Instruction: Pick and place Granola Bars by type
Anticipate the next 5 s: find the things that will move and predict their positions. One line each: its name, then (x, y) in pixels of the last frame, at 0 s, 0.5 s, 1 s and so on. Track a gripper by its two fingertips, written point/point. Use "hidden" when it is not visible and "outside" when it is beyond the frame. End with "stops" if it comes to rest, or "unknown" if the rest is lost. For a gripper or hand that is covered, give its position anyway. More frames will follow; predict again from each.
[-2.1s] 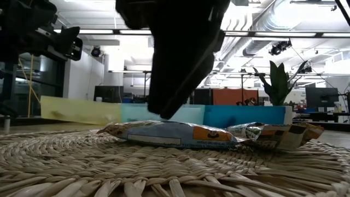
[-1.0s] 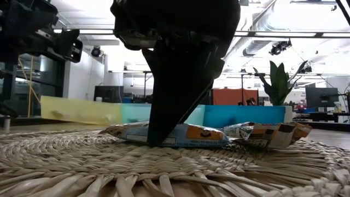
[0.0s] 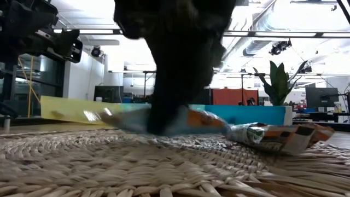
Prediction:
light blue granola bar: (164, 121) (121, 30) hidden hidden hidden hidden hidden (235, 42) (240, 84) (244, 106) (244, 117)
robot's left gripper: (77, 33)/(52, 18) (77, 37)/(52, 22) (76, 39)/(51, 24) (76, 42)/(51, 27) stops
robot's right gripper: (149, 133)/(152, 133) (76, 26)/(84, 37) outside outside outside outside outside (226, 44)/(228, 45) (232, 88)/(234, 89) (239, 104)/(242, 105) (235, 104)/(240, 106)

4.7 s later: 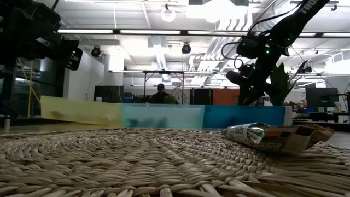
light blue granola bar: (244, 112) (244, 120) (244, 123) stops
robot's right gripper: (238, 105)/(242, 107) (228, 99)/(232, 101) (207, 40)/(208, 44) outside outside outside outside (315, 29)/(282, 27) (342, 95)/(294, 91) (293, 119)/(248, 98) (272, 128)/(230, 110)

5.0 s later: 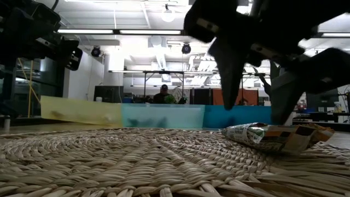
orange and white checkered granola bar: (278, 138) (278, 138) (276, 138) (273, 137) (271, 137) (267, 137) (241, 58) (225, 11) hidden hidden hidden
robot's right gripper: (272, 128)/(230, 110) (272, 154)/(230, 142) (273, 157)/(241, 148) (265, 155)/(243, 149) (254, 150)/(237, 145) (254, 148)/(237, 143) (235, 93)/(219, 86) outside outside outside outside

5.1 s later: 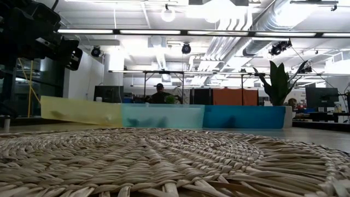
orange and white checkered granola bar: hidden (221, 26) (222, 72) (226, 98) (235, 101) (242, 118) (256, 124) stops
robot's right gripper: outside (214, 29)/(218, 30) (216, 77)/(221, 78) (219, 103)/(224, 103) (231, 105)/(235, 105) (233, 119)/(240, 119) (222, 98)/(234, 100) (227, 33)/(230, 38) outside outside (283, 7)/(283, 7)

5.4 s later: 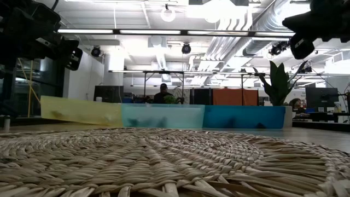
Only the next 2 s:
robot's right gripper: (285, 19)/(285, 19) (281, 38)/(281, 38) (277, 51)/(277, 51) stops

